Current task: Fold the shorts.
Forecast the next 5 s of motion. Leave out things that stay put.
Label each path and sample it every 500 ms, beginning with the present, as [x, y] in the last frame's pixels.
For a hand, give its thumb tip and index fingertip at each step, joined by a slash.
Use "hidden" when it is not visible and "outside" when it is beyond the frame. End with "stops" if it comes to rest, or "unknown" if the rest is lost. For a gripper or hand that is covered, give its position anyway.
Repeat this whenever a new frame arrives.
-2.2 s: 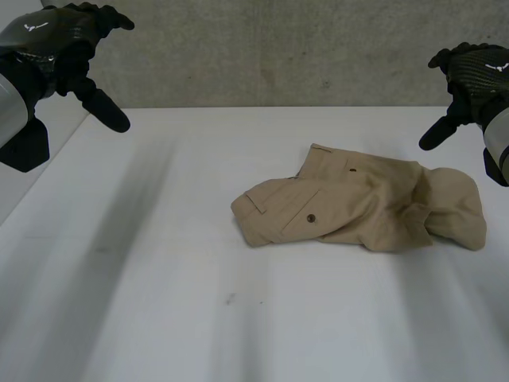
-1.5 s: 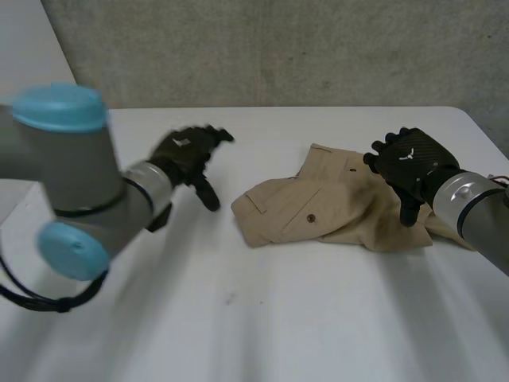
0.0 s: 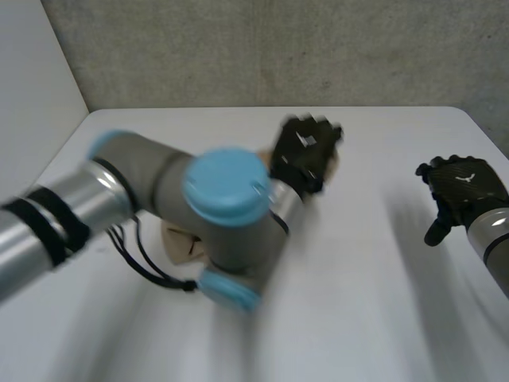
khaki shorts: [247, 195] [262, 228] [261, 225] [256, 191] [240, 86] [246, 210] [240, 216] [208, 195] [176, 174] [176, 183] [201, 184]
left robot hand: [318, 188]/[340, 132] [310, 229]/[341, 157] [209, 200]/[229, 155] [200, 205]/[211, 189] outside [154, 282]/[161, 244] [169, 241]/[181, 201] [122, 152]/[133, 121] [75, 63]/[86, 41] [102, 53]/[115, 35] [174, 50]/[189, 36]
right robot hand: [429, 242]/[418, 172] [403, 251]/[385, 183] [353, 283]/[332, 225] [350, 218]/[340, 200] [366, 58]/[351, 43] [342, 256]/[314, 220] [342, 278]/[309, 240] [364, 185]/[344, 157] [386, 93]/[378, 74] [355, 179]/[343, 136] [297, 300]/[286, 227]

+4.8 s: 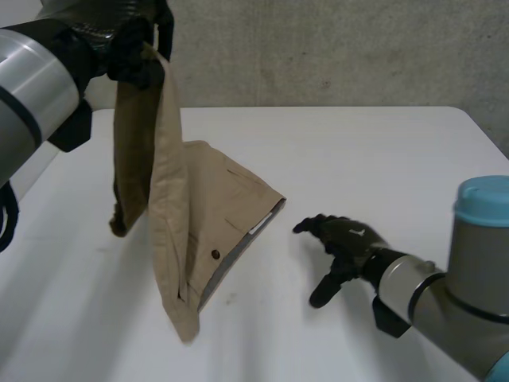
khaki shorts: [189, 201] [220, 159] [216, 169] [214, 171] [212, 173] [213, 177] [213, 181] [243, 189] [304, 201] [292, 191] [279, 181]
left robot hand: [148, 78]/[164, 60] [213, 8]/[227, 0] [227, 37]/[235, 20] [224, 42]/[232, 25] [221, 47]/[229, 30] [210, 54]/[216, 36] [204, 70]/[210, 51] [186, 125]/[192, 103] [159, 219]/[164, 196] [168, 226]/[175, 201] [177, 232]/[185, 206]
right robot hand: [314, 303]/[295, 230] [272, 296]/[272, 222] [268, 285]/[266, 256] [267, 275]/[266, 247] [266, 265]/[266, 238] [276, 267]/[282, 222] [258, 287]/[272, 229] [316, 223]/[314, 190] [409, 153]/[385, 118] [385, 179]/[364, 148] [361, 205]/[343, 178]

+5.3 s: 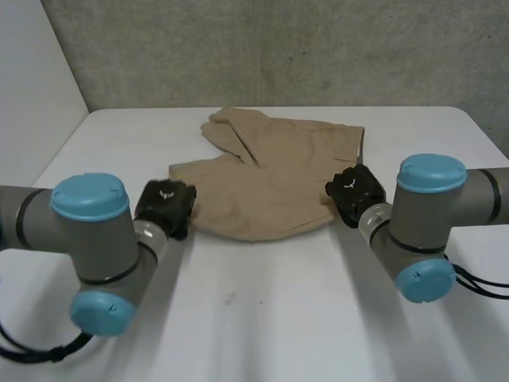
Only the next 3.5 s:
khaki shorts: [272, 175] [278, 242] [278, 264] [275, 258] [272, 252] stops
left robot hand: [182, 236]/[191, 208] [161, 317]/[191, 252] [158, 318]/[191, 251] [168, 264]/[189, 222] [175, 224]/[187, 197] [188, 217]/[200, 187] [176, 217]/[186, 193] [163, 227]/[180, 176]
right robot hand: [347, 221]/[331, 197] [383, 301]/[356, 274] [395, 326]/[365, 298] [391, 316]/[363, 288] [388, 307]/[362, 279] stops

